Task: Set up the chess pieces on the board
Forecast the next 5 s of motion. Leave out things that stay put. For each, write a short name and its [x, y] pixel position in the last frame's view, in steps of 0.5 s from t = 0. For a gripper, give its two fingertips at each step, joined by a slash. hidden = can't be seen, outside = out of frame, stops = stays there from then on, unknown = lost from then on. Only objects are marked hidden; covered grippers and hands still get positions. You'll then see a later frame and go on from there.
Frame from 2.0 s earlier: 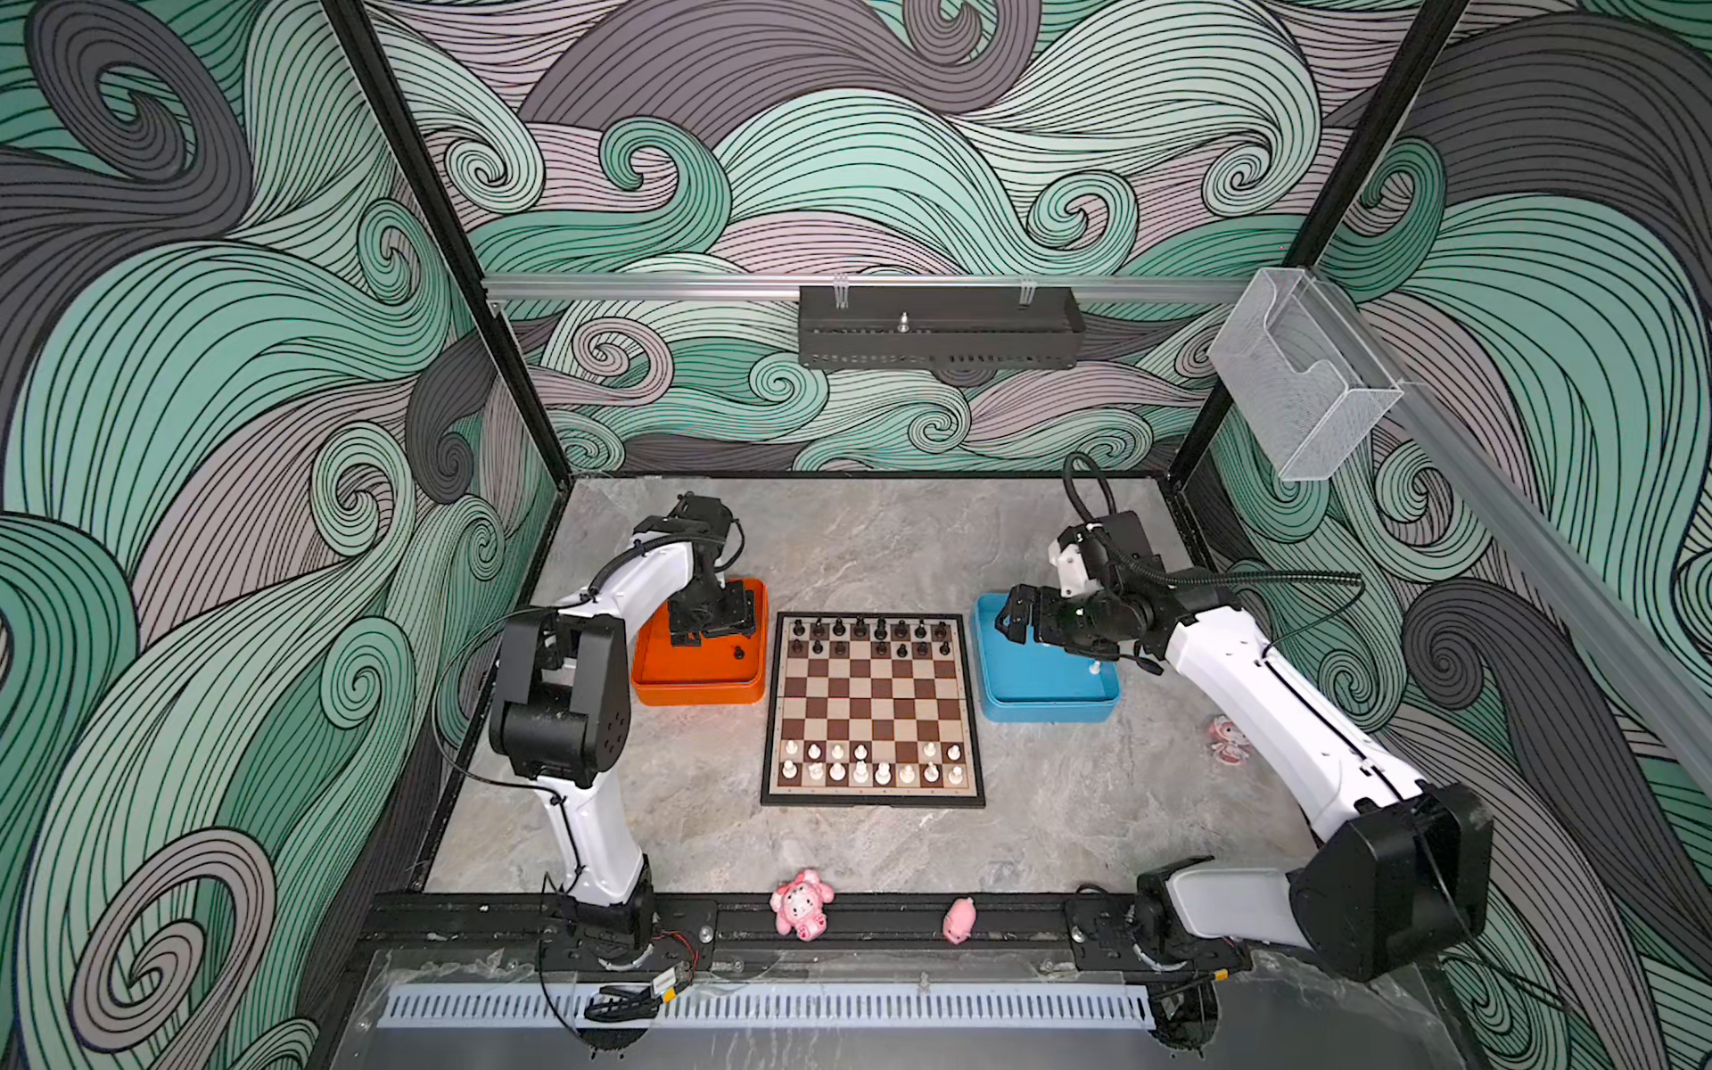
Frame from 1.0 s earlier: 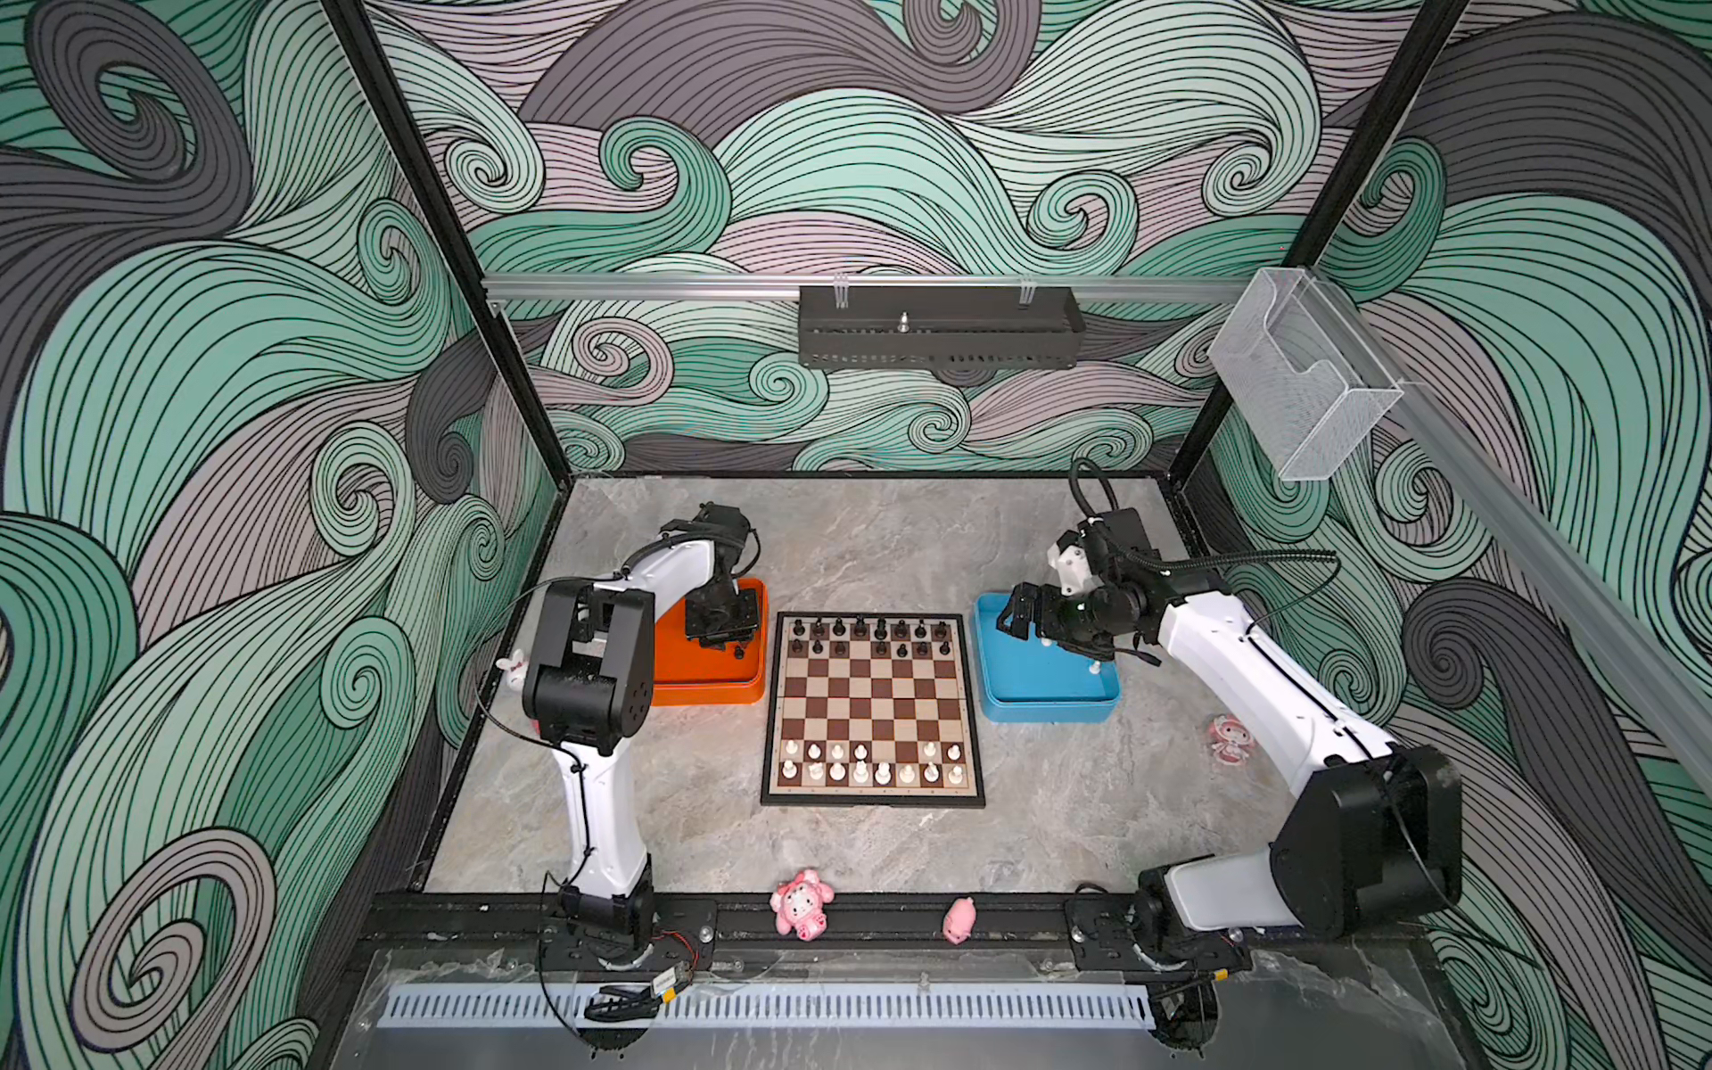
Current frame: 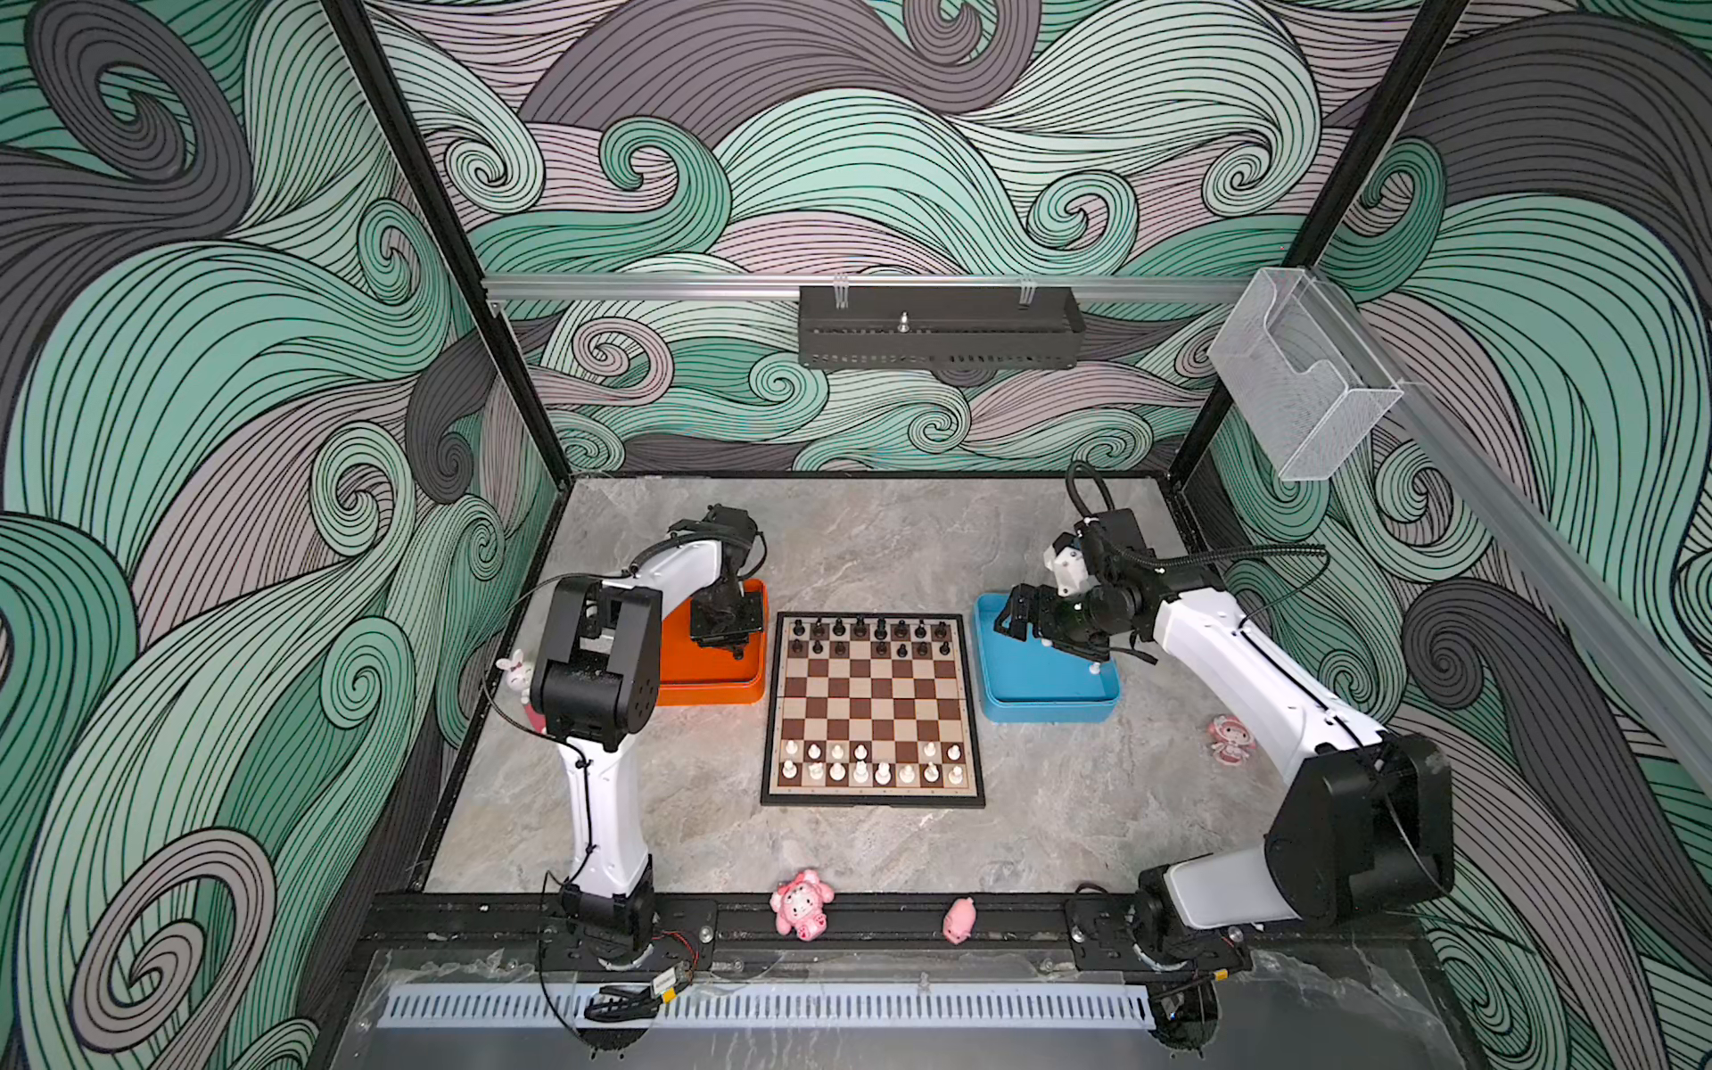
black chess pawn: [738, 653] [740, 616] [805, 599] [856, 626] [859, 639] stops
robot's left gripper: [735, 649]/[741, 649] [730, 627]/[733, 627] [803, 593]/[807, 594] [848, 626]/[852, 627] [857, 635]/[861, 636] stops

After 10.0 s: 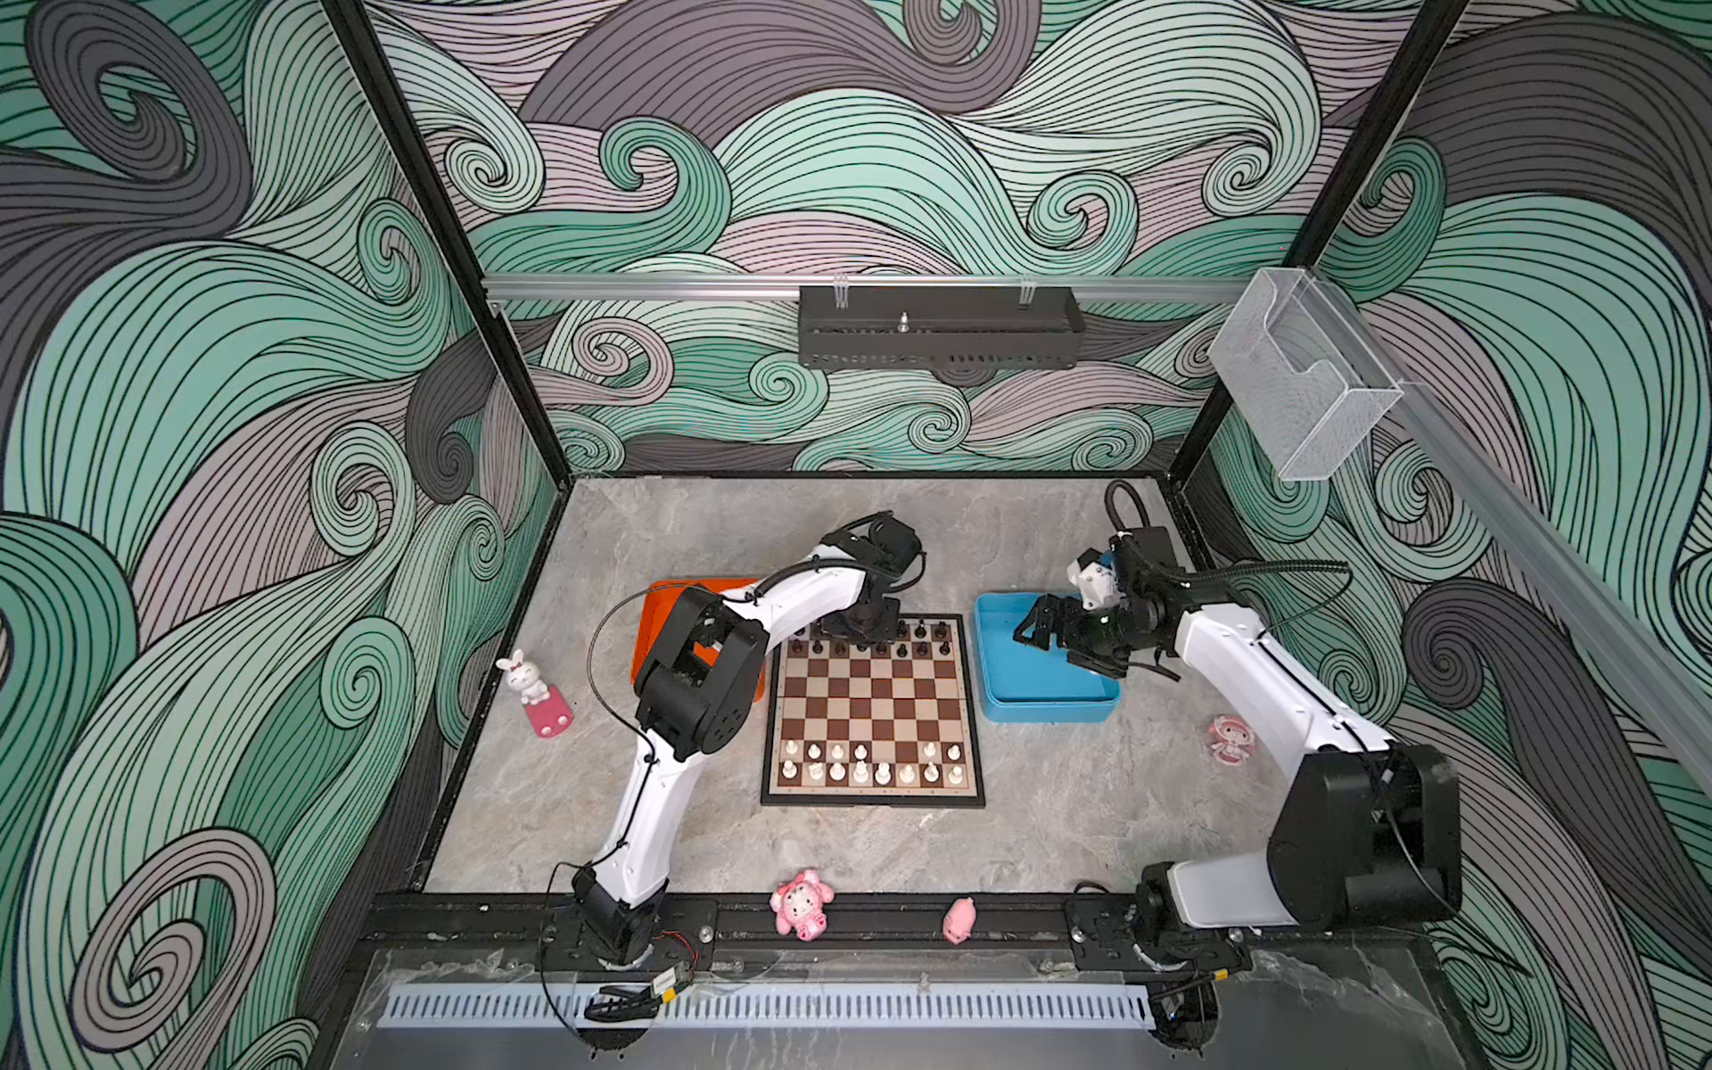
robot's left gripper: [862, 640]/[866, 641] [861, 641]/[865, 642] [860, 642]/[864, 643] [859, 642]/[865, 643] [852, 644]/[866, 646] [849, 642]/[867, 645] [846, 624]/[876, 628] [786, 571]/[853, 573] [630, 603]/[699, 579] [615, 618]/[680, 586] [620, 619]/[684, 587]

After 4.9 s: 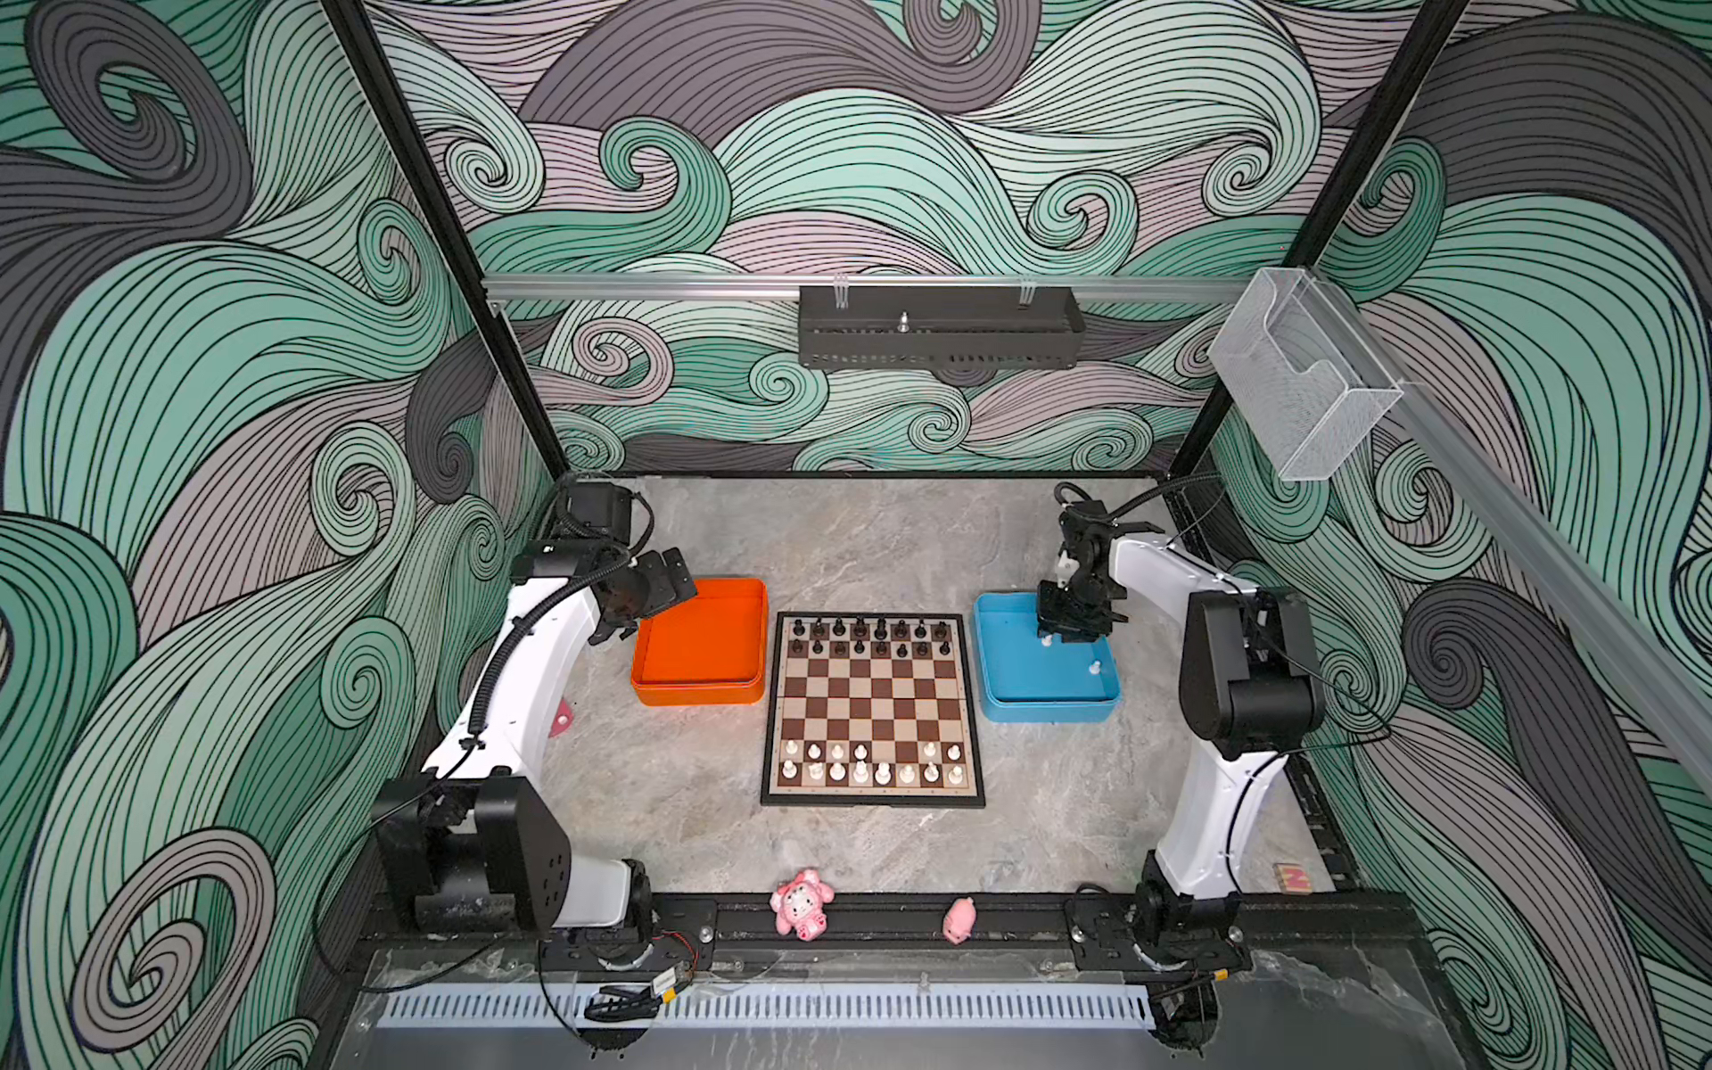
white chess pawn: [1046, 639] [1046, 639] [1046, 639] hidden hidden hidden hidden [883, 749] stops
robot's right gripper: [1039, 633]/[1062, 638] [1044, 637]/[1056, 640] [1046, 638]/[1050, 639] [1033, 618]/[1037, 619] [942, 690]/[946, 689] [907, 729]/[910, 727] [883, 736]/[887, 734] [883, 747]/[887, 745] stops

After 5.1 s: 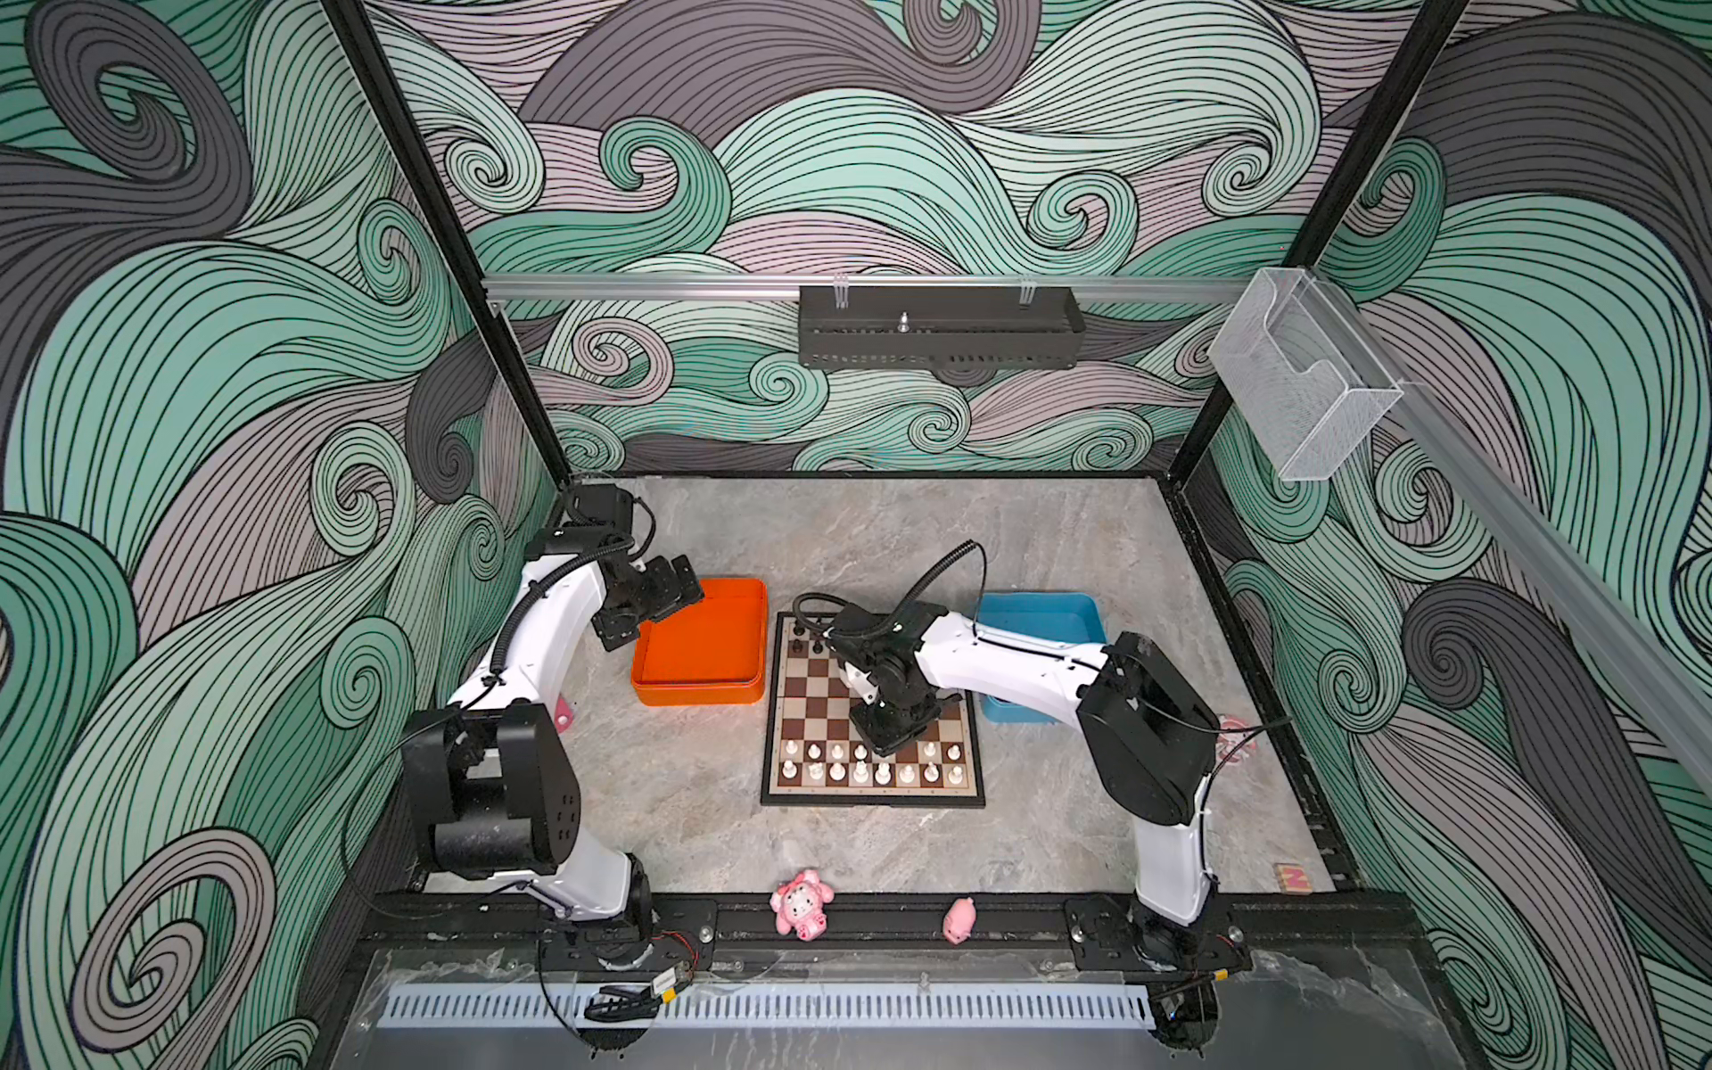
robot's left gripper: [640, 632]/[698, 598] [642, 632]/[700, 597] [645, 617]/[704, 583] [747, 577]/[806, 571] [742, 586]/[802, 581] [740, 590]/[800, 585] stops
robot's right gripper: [881, 753]/[890, 747] [879, 745]/[896, 735] [916, 646]/[950, 638] [1018, 628]/[1087, 634] [1042, 643]/[1108, 650] stops

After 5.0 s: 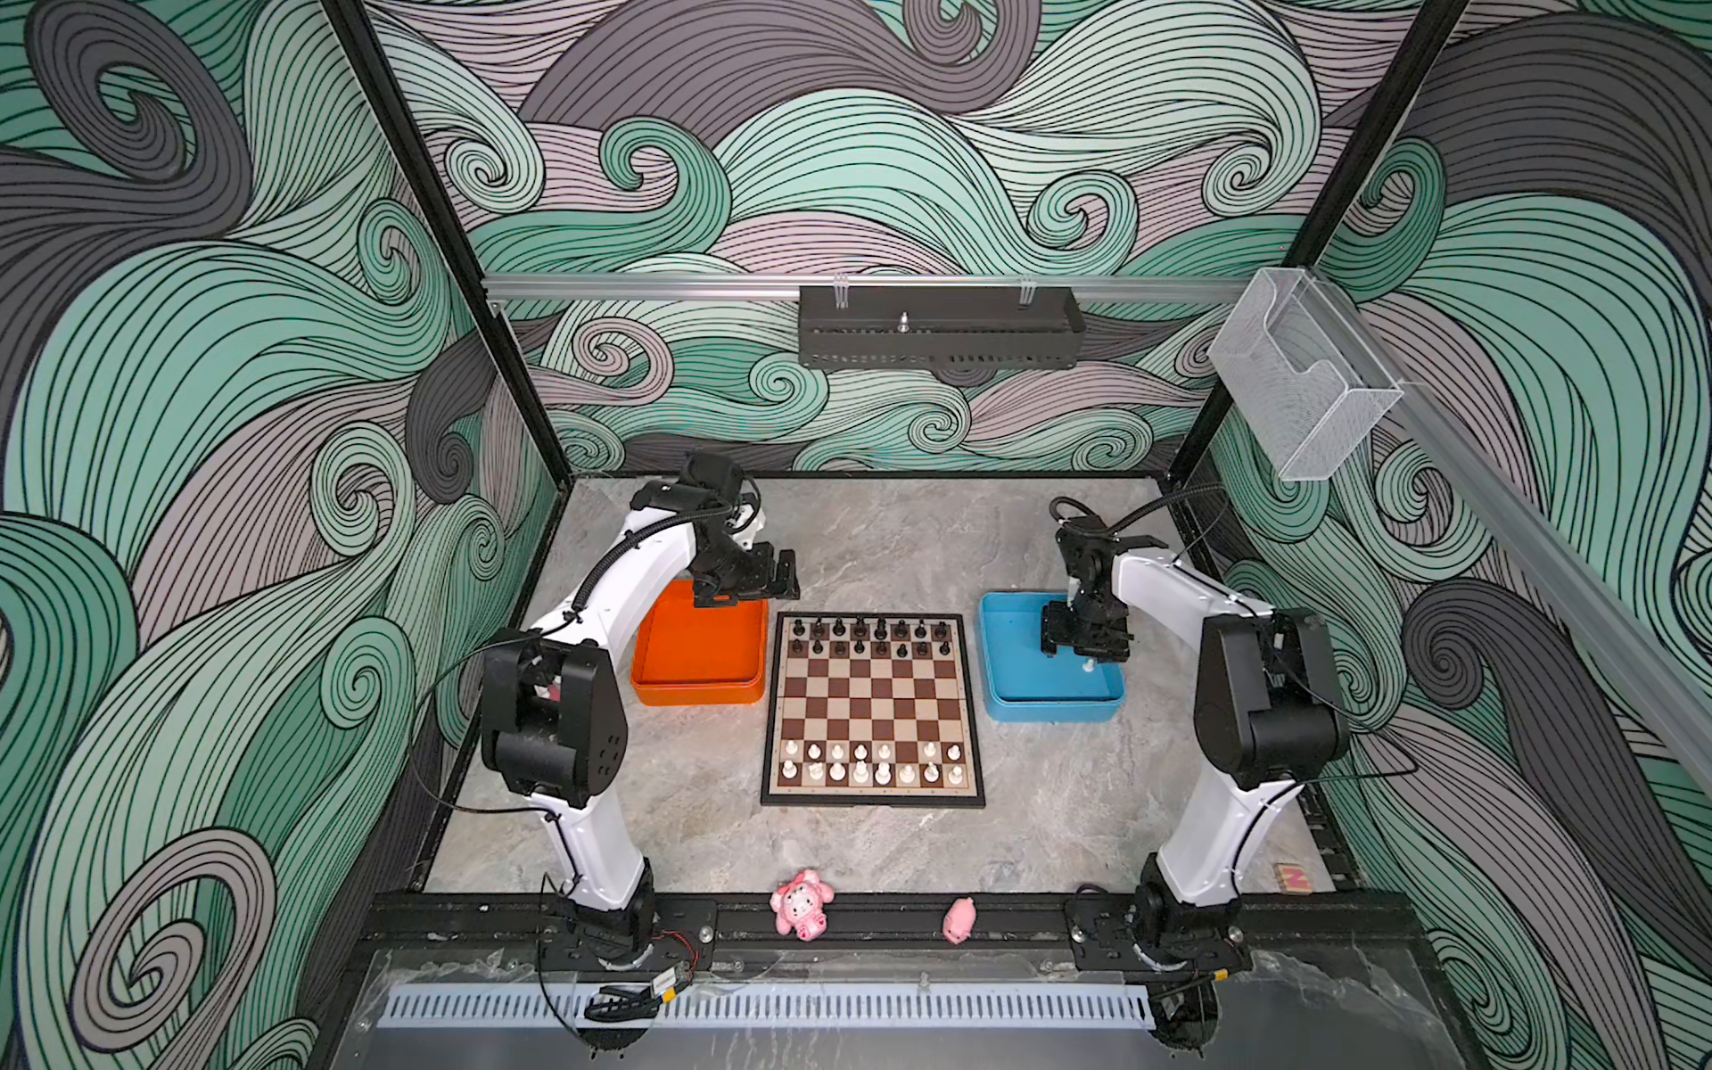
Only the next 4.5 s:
robot's left gripper: [738, 602]/[798, 594] [737, 603]/[797, 595] [738, 602]/[797, 594] [739, 599]/[798, 592] [739, 600]/[798, 592] [739, 600]/[798, 592] [738, 601]/[798, 593] [738, 603]/[797, 595] [737, 597]/[797, 587] [672, 616]/[734, 596]
robot's right gripper: [1051, 653]/[1098, 659] [1065, 657]/[1095, 661] [1075, 658]/[1094, 661] [1085, 669]/[1099, 671] [1087, 667]/[1097, 668] [1085, 662]/[1097, 664] [1087, 662]/[1094, 663] [1090, 656]/[1094, 657] [1050, 649]/[1055, 649] [941, 685]/[945, 683]

